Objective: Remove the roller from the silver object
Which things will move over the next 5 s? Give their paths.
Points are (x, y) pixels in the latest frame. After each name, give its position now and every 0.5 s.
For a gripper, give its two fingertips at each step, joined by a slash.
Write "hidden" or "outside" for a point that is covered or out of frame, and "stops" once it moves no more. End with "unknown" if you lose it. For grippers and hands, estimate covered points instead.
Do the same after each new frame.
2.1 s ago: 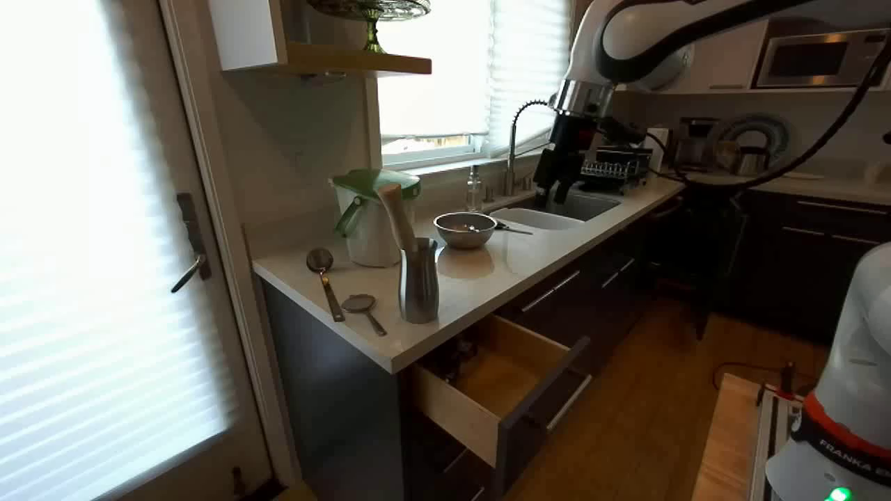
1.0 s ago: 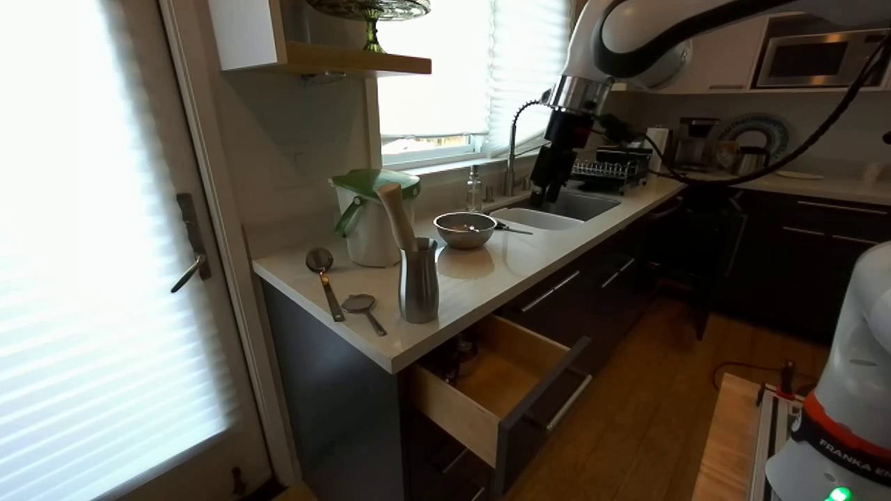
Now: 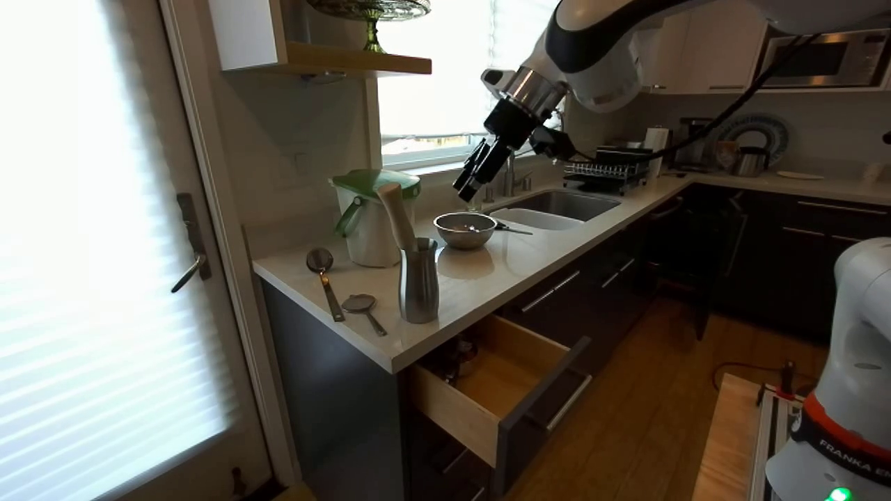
wooden rolling pin: (408, 248) (408, 248) (408, 248) (408, 248) (408, 248) (408, 248) (408, 248) (408, 248) (409, 245) (411, 239) (411, 226)
gripper: (457, 190)/(463, 200) (438, 194)/(449, 204) (434, 193)/(447, 204) (421, 200)/(437, 214) (410, 206)/(426, 221) (402, 215)/(418, 231) (396, 220)/(413, 236) (391, 227)/(402, 239) (392, 228)/(400, 236) (395, 220)/(402, 227) (395, 206)/(402, 214)

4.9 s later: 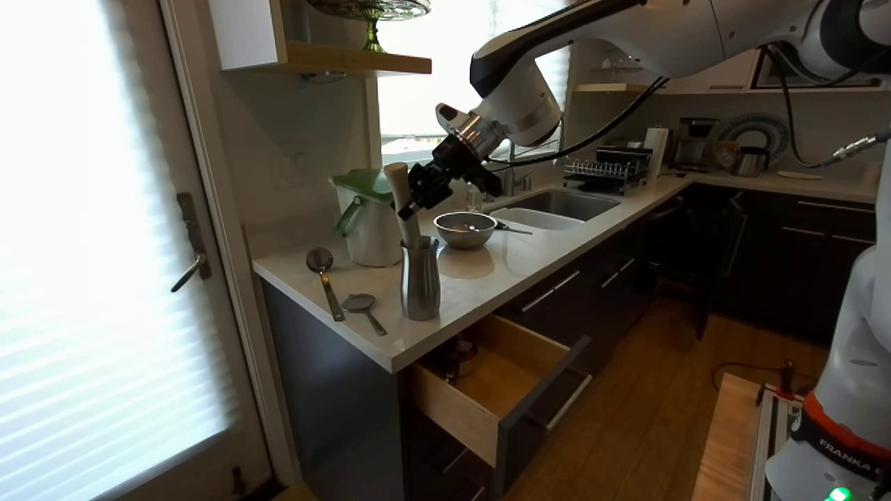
wooden rolling pin: (411, 231) (412, 211) (411, 178) (420, 157) (444, 154) (462, 159) (471, 169) (487, 192) (493, 214) (488, 229) (482, 243)
gripper: (395, 211)/(402, 219) (395, 189)/(402, 196) (397, 154)/(403, 159) (398, 128)/(403, 133) (427, 134)/(429, 141) (445, 147)/(445, 154) (447, 150)/(447, 158) (470, 187)/(473, 195) (474, 211)/(478, 218) (466, 229)/(471, 235) (460, 242)/(465, 249)

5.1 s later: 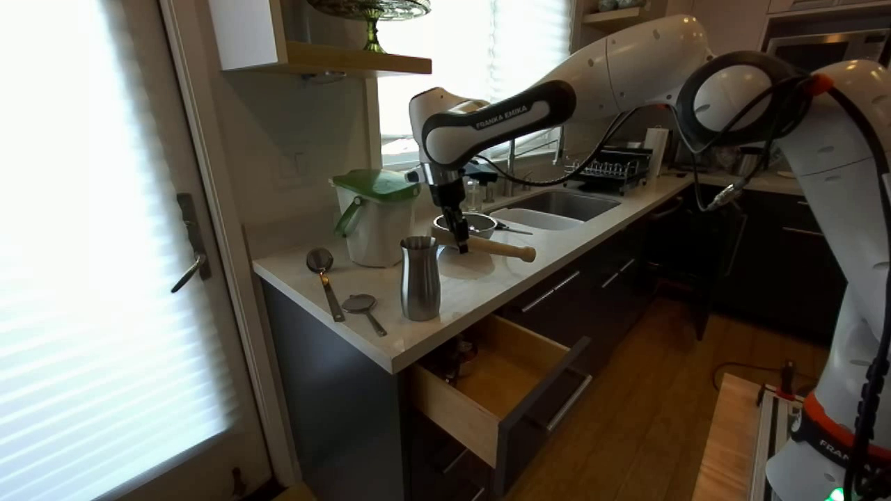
wooden rolling pin: (482, 245) (482, 257) (480, 263) (480, 264) (481, 266) stops
gripper: (460, 244)/(465, 251) (458, 257)/(463, 264) (457, 263)/(462, 271) (456, 266)/(461, 273) (457, 268)/(462, 275) (457, 270)/(462, 277) (457, 269)/(463, 277) (453, 258)/(461, 270) (459, 225)/(464, 239) (480, 183)/(478, 193) (510, 154)/(503, 163)

